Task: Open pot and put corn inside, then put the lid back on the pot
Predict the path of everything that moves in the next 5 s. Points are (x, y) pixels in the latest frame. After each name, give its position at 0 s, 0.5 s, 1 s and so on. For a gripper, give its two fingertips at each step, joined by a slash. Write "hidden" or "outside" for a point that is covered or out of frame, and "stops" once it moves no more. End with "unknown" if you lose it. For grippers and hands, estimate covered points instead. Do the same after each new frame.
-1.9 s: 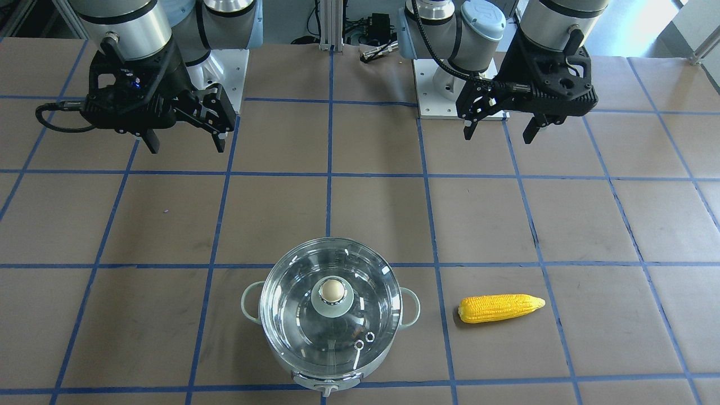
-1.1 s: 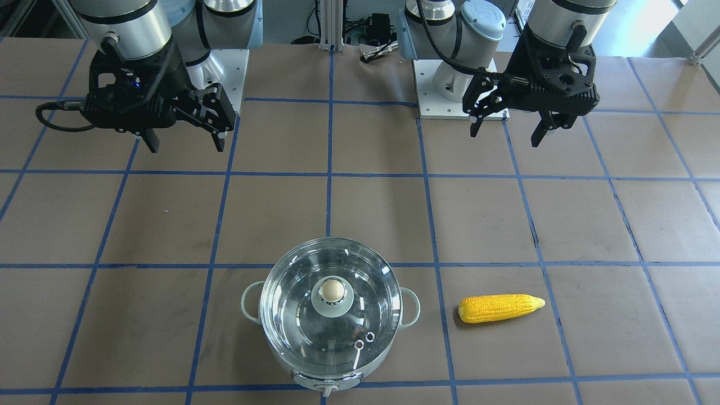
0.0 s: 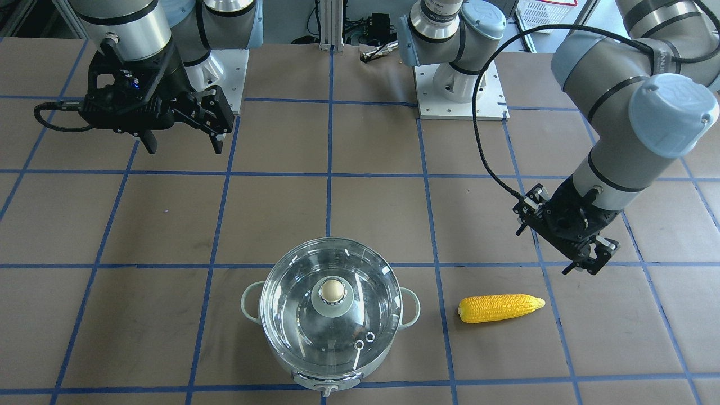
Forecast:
glass pot lid with knob: (331, 306) (331, 306) (331, 306) (331, 306) (331, 306) (331, 306) (331, 306) (331, 306) (315, 286) (293, 259) (248, 211)
yellow corn cob: (501, 307) (501, 307) (501, 307) (501, 307) (501, 307) (501, 307) (501, 307) (502, 307) (514, 303) (530, 297) (467, 294)
robot's left gripper: (564, 268)/(521, 234) (537, 295)/(505, 257) (530, 318)/(503, 278) (520, 324)/(499, 283) (516, 325)/(497, 284) (513, 325)/(494, 285) (511, 325)/(493, 285) (508, 321)/(495, 290) (521, 312)/(512, 293) (545, 302)/(534, 287) (492, 302)/(481, 288)
robot's right gripper: (217, 153)/(156, 152) (215, 155)/(153, 155) (219, 205)/(154, 208) (303, 268)/(245, 269) (340, 289)/(286, 289) (352, 296)/(298, 298) (357, 294)/(305, 296) (347, 295)/(319, 297) (347, 288)/(317, 290) (307, 236)/(274, 239) (235, 166)/(201, 168)

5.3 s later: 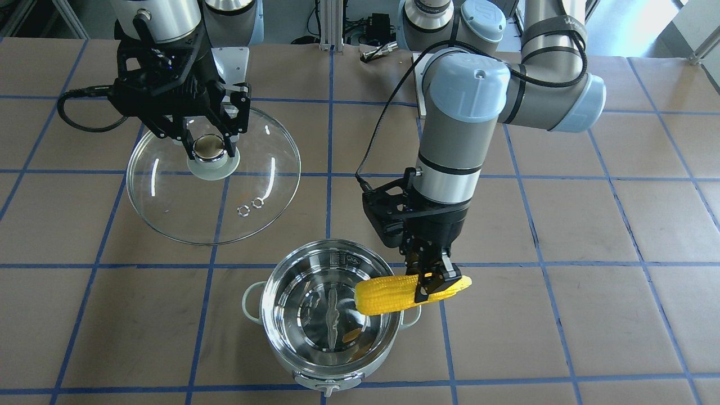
glass pot lid with knob: (214, 174) (211, 175) (208, 175) (205, 177) (212, 192) (223, 210) (259, 244) (296, 279) (325, 306) (329, 308) (333, 309)
yellow corn cob: (411, 292) (380, 301) (350, 310) (323, 317) (327, 315) stops
robot's left gripper: (423, 301)/(414, 287) (349, 307)/(344, 293) (340, 313)/(335, 299) (345, 317)/(326, 283) (396, 285)/(362, 244) (498, 258)/(445, 226) (522, 206)/(466, 187) (528, 179)/(472, 170) (526, 173)/(471, 168) stops
robot's right gripper: (230, 155)/(196, 157) (227, 155)/(193, 157) (222, 155)/(188, 158) (221, 155)/(187, 158) (221, 156)/(187, 159) (240, 189)/(205, 192) (317, 251)/(285, 253) (343, 278)/(313, 279) (337, 292)/(309, 290) (344, 297)/(316, 294) (351, 298)/(323, 295)

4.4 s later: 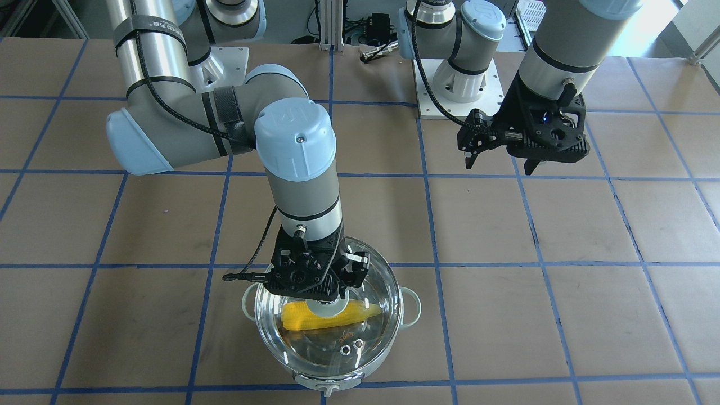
robot's right gripper: (341, 297)/(313, 294) (350, 298)/(323, 295) (349, 298)/(322, 295) (347, 297)/(319, 295) (346, 298)/(319, 296) (344, 298)/(317, 297) (344, 299)/(317, 297) (353, 297)/(310, 294) (343, 274)/(288, 270) (241, 197)/(180, 191) (212, 133)/(152, 128)

